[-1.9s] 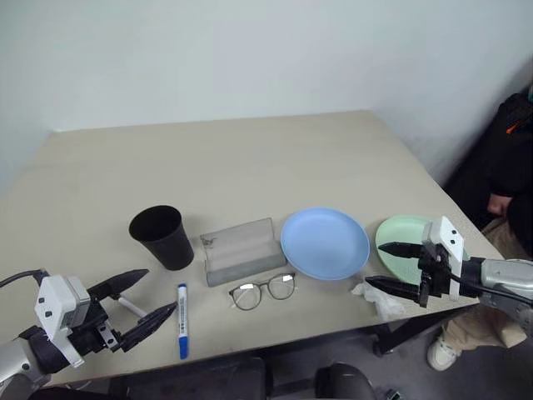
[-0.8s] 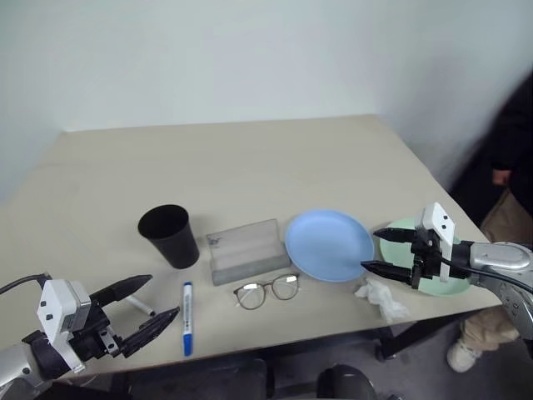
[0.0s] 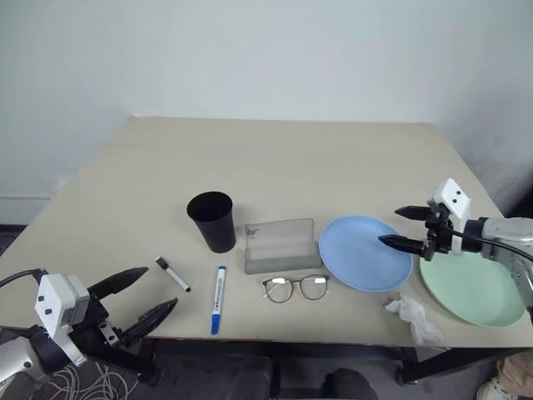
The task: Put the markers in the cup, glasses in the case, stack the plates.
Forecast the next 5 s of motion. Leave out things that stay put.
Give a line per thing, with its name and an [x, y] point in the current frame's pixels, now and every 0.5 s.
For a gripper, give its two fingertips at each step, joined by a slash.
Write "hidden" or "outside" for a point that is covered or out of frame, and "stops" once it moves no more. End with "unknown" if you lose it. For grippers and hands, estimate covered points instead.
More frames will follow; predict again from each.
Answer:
green plate: [472, 283] [471, 282] [471, 280] [469, 275] [465, 262] [453, 225] [411, 210] [370, 243] [362, 249] stops
left gripper: [149, 268]/[177, 299] [143, 262]/[172, 292] [156, 261]/[177, 297] [156, 257]/[175, 294] [154, 257]/[174, 293] [153, 257]/[173, 292] [151, 257]/[172, 292] [149, 260]/[171, 294] [148, 261]/[170, 296] [149, 260]/[170, 294] [149, 256]/[171, 291]
right gripper: [395, 212]/[378, 238] [471, 217]/[446, 234] [510, 245]/[479, 253] [516, 257]/[494, 259] [504, 243]/[496, 242] [496, 210]/[491, 206] [449, 191]/[445, 188] [400, 218]/[397, 216] [391, 228]/[388, 226] [402, 236]/[397, 239] [420, 250]/[413, 263]

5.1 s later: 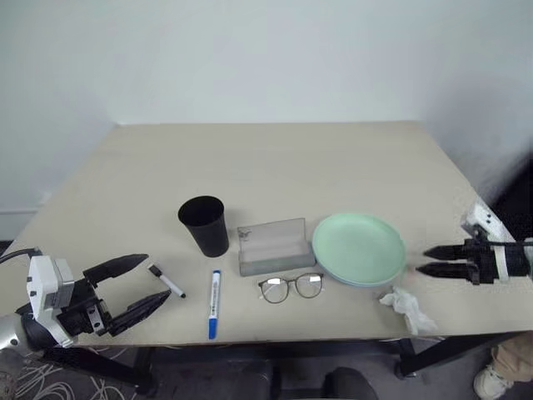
crumpled white tissue: [408, 309] [409, 310] [409, 312] [416, 312] [410, 282] [371, 236] [353, 235] stops
left gripper: [149, 256]/[171, 291] [149, 255]/[172, 290] [149, 256]/[172, 290] [149, 254]/[172, 289] [151, 254]/[174, 289] [153, 251]/[176, 287] [200, 222]/[213, 261] [262, 227]/[261, 268] [292, 241]/[291, 282] [308, 255]/[304, 295] [308, 260]/[305, 299]
right gripper: [423, 253]/[416, 268] [407, 285]/[404, 306] [404, 291]/[401, 313] [408, 292]/[406, 298] [405, 259]/[403, 265] [371, 217]/[369, 223] [373, 218]/[371, 233] [369, 220]/[371, 238] stops

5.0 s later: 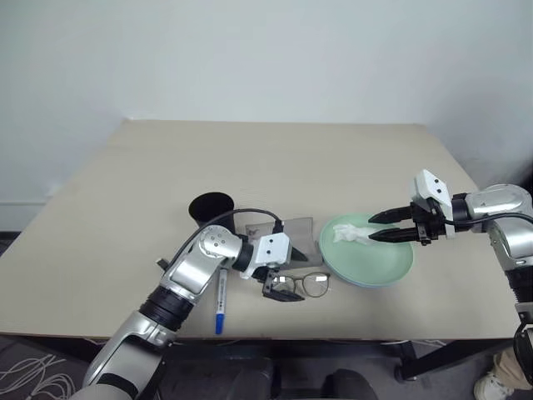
eyeglasses: [298, 286] [298, 286] [298, 286] [299, 286] [306, 284] [309, 256] [303, 224] [294, 233] [286, 234] [285, 225] [283, 217]
left gripper: [308, 260]/[305, 299] [308, 273]/[305, 294] [306, 272]/[303, 293] [307, 273]/[304, 293] [308, 276]/[308, 281] [311, 251]/[310, 255] [304, 218]/[303, 222] [297, 227]/[296, 231] [289, 229]/[288, 233] [287, 220]/[286, 225] [286, 212]/[285, 216]

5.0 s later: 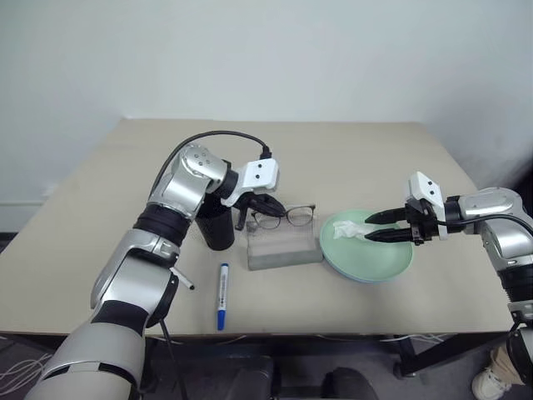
eyeglasses: [283, 217] [285, 231] [282, 244] [281, 250] stops
left gripper: [286, 212]/[285, 216] [287, 227]/[287, 232] [286, 242]/[285, 246] [286, 240]/[283, 258] [303, 208]/[301, 232] [286, 195]/[285, 198] [290, 208]/[289, 210] [285, 210]/[284, 213] [289, 208]/[288, 211] [297, 203]/[296, 206] [299, 210]/[298, 214]

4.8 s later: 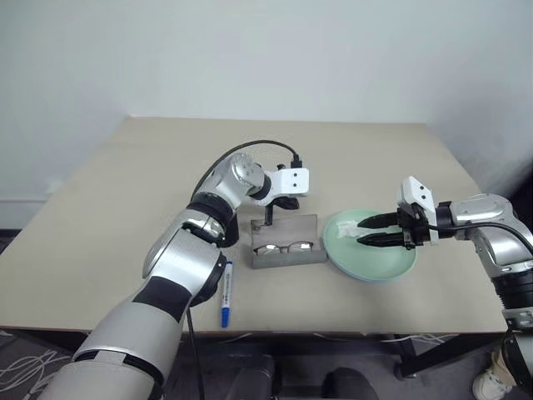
green plate: [370, 245] [370, 245] [370, 245] [370, 245] [370, 245] [368, 244] [365, 243] [363, 242] [360, 240] stops
crumpled white tissue: [357, 230] [357, 230] [357, 230] [357, 230] [357, 230] [356, 230] [353, 229] [350, 228] [348, 226] stops
grey glasses case: [286, 242] [288, 244] [289, 249] [289, 253] [289, 253] [288, 253] [285, 253] [283, 253] [281, 251] stops
left gripper: [299, 206]/[298, 209] [298, 217]/[297, 221] [300, 227]/[299, 231] [300, 236]/[299, 239] [301, 227]/[301, 230] [301, 168]/[300, 171] [243, 106]/[243, 110] [152, 127]/[154, 132] [139, 172]/[143, 177] [163, 207]/[167, 211] [168, 231]/[172, 234]
right gripper: [357, 225]/[356, 240] [356, 224]/[356, 239] [357, 224]/[357, 240] [361, 223]/[361, 239] [367, 219]/[367, 235] [367, 214]/[366, 231] [359, 214]/[359, 230] [351, 216]/[351, 232] [346, 216]/[346, 232] stops

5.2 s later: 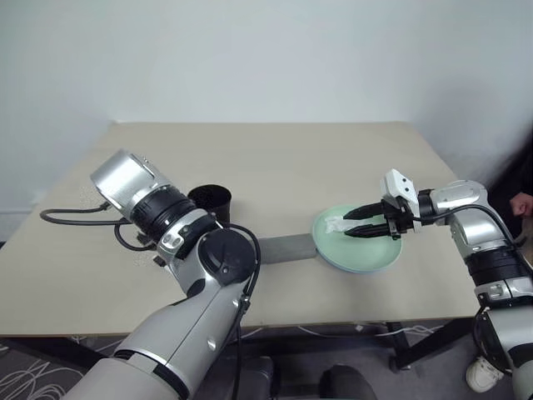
green plate: [357, 238] [357, 238] [356, 238] [354, 234] [350, 228] [341, 217] [333, 206] [331, 198] [332, 198] [337, 199] [341, 200]
crumpled white tissue: [346, 225] [346, 225] [344, 225] [342, 222] [339, 217] [331, 207] [323, 196] [322, 189] [323, 190] [327, 191] [331, 191]
grey glasses case: [279, 250] [279, 250] [278, 249] [278, 245] [276, 239] [271, 227] [266, 216] [266, 209] [266, 209] [270, 210] [273, 209]
left gripper: [165, 240]/[169, 243] [166, 257]/[170, 260] [164, 265]/[169, 268] [137, 249]/[142, 253] [91, 196]/[95, 200] [93, 165]/[98, 168] [134, 192]/[160, 193] [150, 212]/[176, 210] [154, 216]/[179, 211] [161, 220]/[179, 213] [168, 215]/[175, 212]

